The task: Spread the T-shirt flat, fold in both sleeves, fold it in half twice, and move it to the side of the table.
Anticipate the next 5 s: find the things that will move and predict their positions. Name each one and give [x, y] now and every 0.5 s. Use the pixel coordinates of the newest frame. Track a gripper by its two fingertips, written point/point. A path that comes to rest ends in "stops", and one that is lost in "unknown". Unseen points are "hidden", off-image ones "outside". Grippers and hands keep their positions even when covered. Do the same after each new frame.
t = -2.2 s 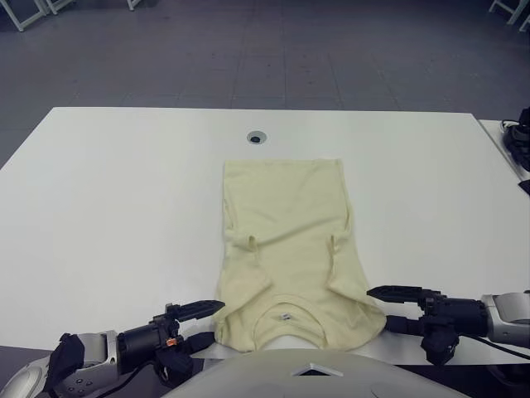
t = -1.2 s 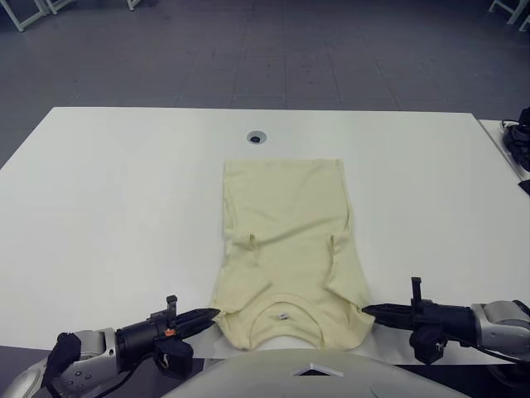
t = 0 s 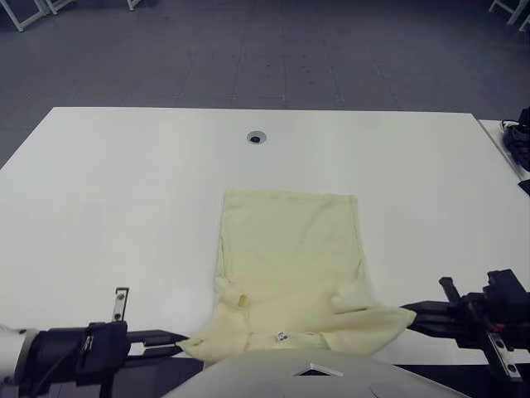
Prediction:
pale yellow T-shirt: [293, 279] [291, 248] [290, 232] [290, 222] [290, 219] [291, 221] [295, 231] [299, 241] [297, 245] [293, 245] [293, 246]
left gripper: [190, 338]/[185, 349] [214, 229]/[212, 237] [227, 177]/[228, 184] [230, 163]/[234, 169] [207, 141]/[221, 151] [186, 123]/[212, 140] [179, 119]/[215, 143] [172, 115]/[218, 146] [174, 122]/[220, 160] [187, 155]/[221, 199] [215, 244]/[214, 288]
right gripper: [399, 308]/[403, 324] [374, 216]/[374, 227] [358, 183]/[355, 193] [354, 172]/[350, 178] [352, 158]/[341, 177] [346, 162]/[334, 193] [332, 195]/[333, 231] [318, 228]/[332, 269] [318, 209]/[325, 260] [330, 183]/[323, 244] [346, 259]/[347, 310]

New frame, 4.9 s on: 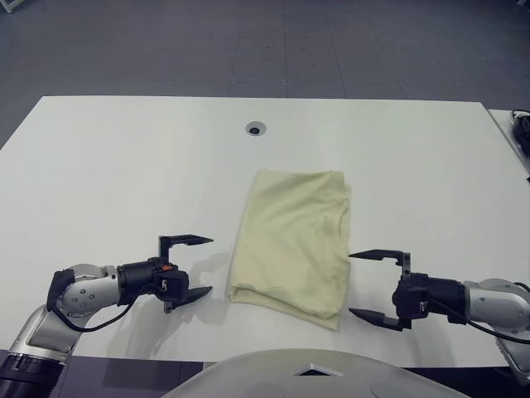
pale yellow T-shirt: [293, 245] [293, 246] [293, 246] [292, 249] [288, 262] [285, 275] [285, 269] [285, 258] [284, 255] [292, 254] [331, 245]
left gripper: [214, 240]/[213, 287] [222, 259]/[221, 290] [231, 277]/[228, 294] [235, 292]/[232, 297] [225, 294]/[222, 300] [214, 297]/[212, 303] [226, 245]/[227, 251] [237, 196]/[239, 205] [204, 154]/[222, 170] [161, 113]/[199, 137] [158, 129]/[201, 154]
right gripper: [348, 255]/[349, 309] [340, 273]/[342, 312] [331, 292]/[336, 315] [326, 305]/[332, 316] [335, 298]/[341, 309] [344, 291]/[349, 303] [345, 250]/[348, 261] [340, 205]/[338, 217] [320, 192]/[316, 217] [305, 192]/[300, 232] [348, 189]/[337, 229]

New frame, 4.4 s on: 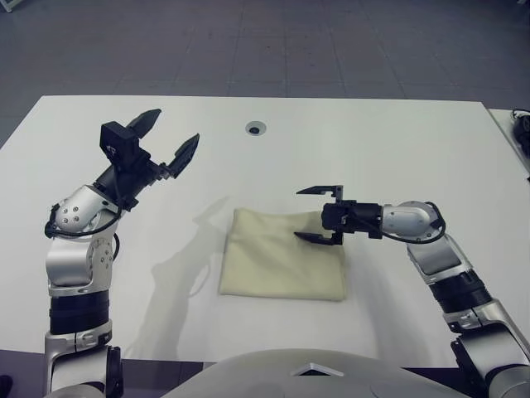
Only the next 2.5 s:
pale yellow T-shirt: [284, 255] [323, 247] [362, 239] [383, 237] [377, 246] [373, 253]
left gripper: [161, 109]/[199, 133] [159, 126]/[200, 150] [156, 143]/[202, 167] [155, 155]/[205, 180] [159, 163]/[209, 185] [161, 168]/[212, 189]
right gripper: [296, 192]/[293, 233] [339, 189]/[330, 229] [382, 187]/[366, 226] [416, 198]/[388, 229] [436, 230]/[388, 240] [451, 255]/[388, 250]

